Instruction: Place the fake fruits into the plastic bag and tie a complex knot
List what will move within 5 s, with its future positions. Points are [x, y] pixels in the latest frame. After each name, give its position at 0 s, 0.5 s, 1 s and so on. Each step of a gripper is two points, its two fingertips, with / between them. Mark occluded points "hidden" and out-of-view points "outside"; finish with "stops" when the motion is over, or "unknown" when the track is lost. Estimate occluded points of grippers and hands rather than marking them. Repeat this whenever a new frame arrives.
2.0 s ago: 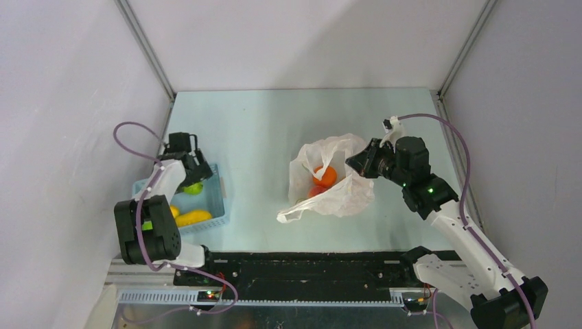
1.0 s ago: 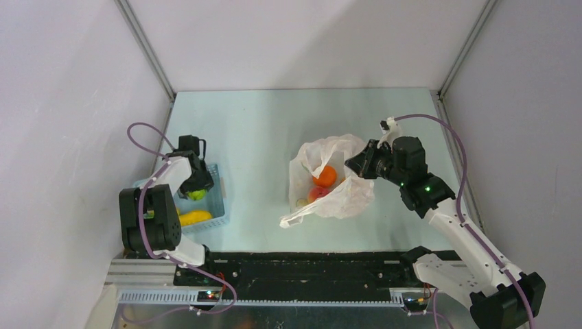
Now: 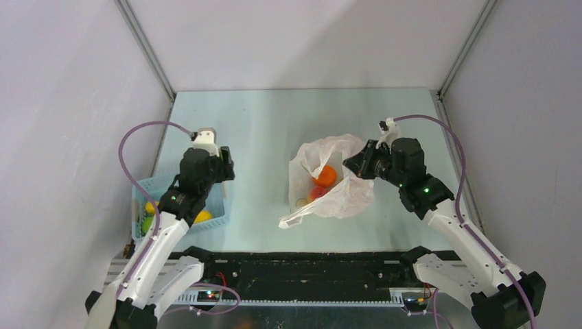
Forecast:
green apple: hidden [276, 175] [314, 183] [328, 171] [334, 179] [333, 182] [333, 182] [333, 182] [334, 183] [334, 183] hidden
robot's left gripper: [212, 163]/[232, 162] [272, 178]/[287, 182] [306, 186]/[320, 193] [321, 171]/[335, 176] [317, 171]/[337, 177] [302, 166]/[323, 176] [301, 156]/[320, 171] [317, 159]/[330, 170] [321, 166]/[332, 175] [323, 177]/[326, 179] [317, 167]/[317, 167]

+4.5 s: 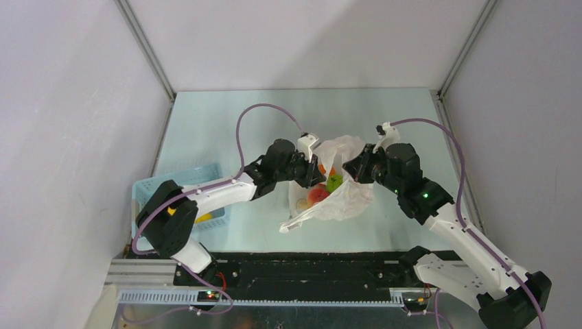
white lemon-print plastic bag: [330, 180] [325, 175] [319, 172] [315, 177] [313, 178] [313, 178] [312, 177] [312, 170] [313, 171] [316, 177] [316, 176]
green apple: [334, 183] hidden hidden [318, 174] [318, 174] [319, 174] [319, 174] hidden hidden hidden hidden
orange: [325, 175] [313, 176] [303, 178] [299, 180] [298, 180] [298, 180] [298, 180] hidden [296, 214] stops
red-yellow peach: [317, 196] hidden hidden [322, 195] [322, 195] [322, 195] [321, 195] [333, 195] [346, 203] [347, 209] [347, 209]
robot's left gripper: [324, 177]/[325, 178] [315, 167]/[315, 167] [294, 169]/[294, 169] [279, 158]/[279, 158] [275, 155]/[275, 155] [272, 157]/[272, 157] [272, 157]/[272, 157] [265, 137]/[265, 137] [259, 126]/[259, 126] [258, 134]/[272, 139] [247, 141]/[266, 154]
robot's right gripper: [344, 165]/[344, 165] [340, 161]/[340, 161] [308, 133]/[308, 133] [301, 133]/[320, 127] [331, 174]/[352, 166] [344, 231]/[361, 225] [343, 236]/[352, 233] [345, 183]/[345, 183] [352, 124]/[352, 124] [347, 131]/[347, 131] [348, 130]/[348, 130]

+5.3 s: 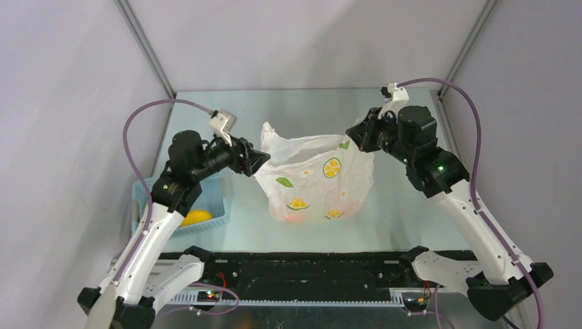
white lemon-print plastic bag: [316, 176] [312, 158] [314, 152] [321, 160] [323, 161] [321, 166] [319, 167] [319, 167] [319, 167] [322, 167] [326, 167]
orange: [296, 214] [284, 194] [284, 188] [297, 200] [296, 202] stops
red-yellow peach: [347, 209] [338, 195] [339, 190] [347, 197] stops
robot's left gripper: [254, 145]/[269, 155] [274, 142]/[274, 142] [273, 114]/[273, 114] [285, 123]/[285, 123] [290, 134]/[290, 134] [294, 147]/[294, 147] [296, 155]/[296, 155] [297, 156]/[297, 156] [297, 156]/[297, 156] [289, 147]/[299, 163] [279, 114]/[295, 139]
robot's right gripper: [349, 130]/[349, 130] [355, 128]/[355, 128] [364, 119]/[364, 119] [350, 128]/[366, 124] [358, 128]/[387, 116] [306, 131]/[316, 111] [295, 123]/[305, 108] [297, 124]/[305, 120] [294, 130]/[297, 128] [295, 126]/[295, 126] [299, 120]/[299, 120]

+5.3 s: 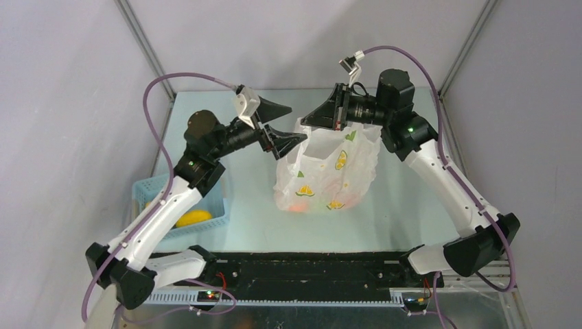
white lemon-print plastic bag: [327, 167] [328, 167] [329, 169] [329, 172] [326, 174] stops
robot's left gripper: [292, 109]/[306, 134] [311, 115]/[316, 135] [320, 137]/[322, 144] [321, 147]/[321, 147] [321, 157]/[321, 157] [319, 174]/[319, 174] [319, 177]/[319, 177] [319, 178]/[319, 178] [319, 177]/[319, 179] [313, 161]/[318, 183] [315, 130]/[324, 156]
robot's right gripper: [302, 121]/[302, 121] [303, 120]/[303, 120] [305, 120]/[305, 120] [312, 117]/[313, 118] [320, 138]/[329, 119] [312, 167]/[316, 142] [310, 169]/[312, 152] [310, 165]/[310, 158] [311, 160]/[311, 160] [321, 143]/[321, 143] [321, 142]/[321, 142]

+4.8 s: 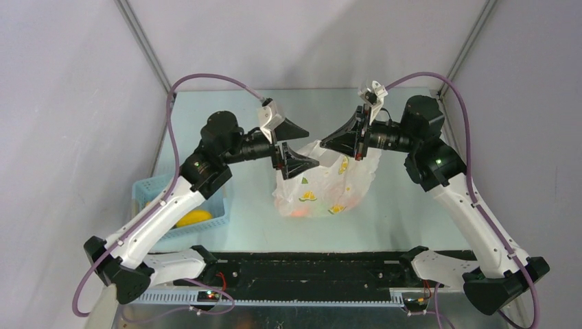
white lemon-print plastic bag: [326, 178] [328, 177] [329, 178] [326, 178] [322, 178] [320, 179] [319, 179] [320, 177] [323, 174] [317, 169] [306, 184]
orange: [300, 210] [301, 211] [302, 212] [302, 215] [301, 217] [301, 217] [301, 218] [302, 217] [304, 216] [299, 205] [286, 219]
robot's left gripper: [310, 135]/[319, 162] [325, 146]/[328, 160] [327, 163]/[327, 165] [317, 155]/[317, 155] [306, 157]/[306, 157] [306, 159]/[306, 159] [306, 159]/[306, 159] [306, 159]/[306, 159] [304, 157]/[304, 157] [288, 143]/[288, 143] [286, 143]/[286, 143]
robot's right gripper: [321, 142]/[321, 142] [321, 140]/[321, 140] [322, 135]/[322, 135] [333, 129]/[349, 116] [355, 127]/[377, 116] [354, 137]/[374, 122] [343, 140]/[363, 123] [347, 137]/[367, 124] [359, 123]/[359, 123] [358, 134]/[358, 134] [343, 163]/[343, 163]

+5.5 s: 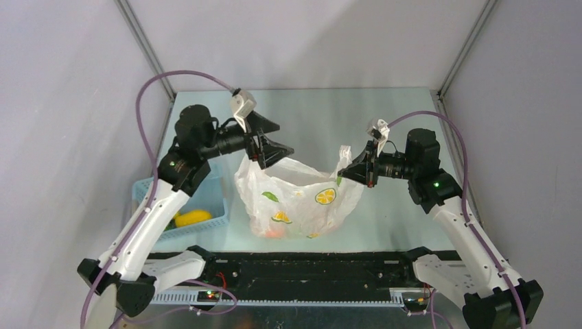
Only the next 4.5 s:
robot's left gripper: [281, 127]/[294, 149] [332, 133]/[336, 159] [347, 150]/[347, 172] [353, 166]/[353, 166] [351, 161]/[351, 161] [350, 160]/[350, 160] [341, 143]/[345, 164] [267, 111]/[283, 132] [238, 130]/[255, 145] [243, 138]/[257, 158]
robot's right gripper: [338, 172]/[338, 172] [337, 174]/[337, 174] [337, 176]/[337, 176] [337, 180]/[337, 179] [339, 187]/[347, 166] [334, 177]/[342, 157] [334, 167]/[334, 167] [342, 157]/[342, 157] stops

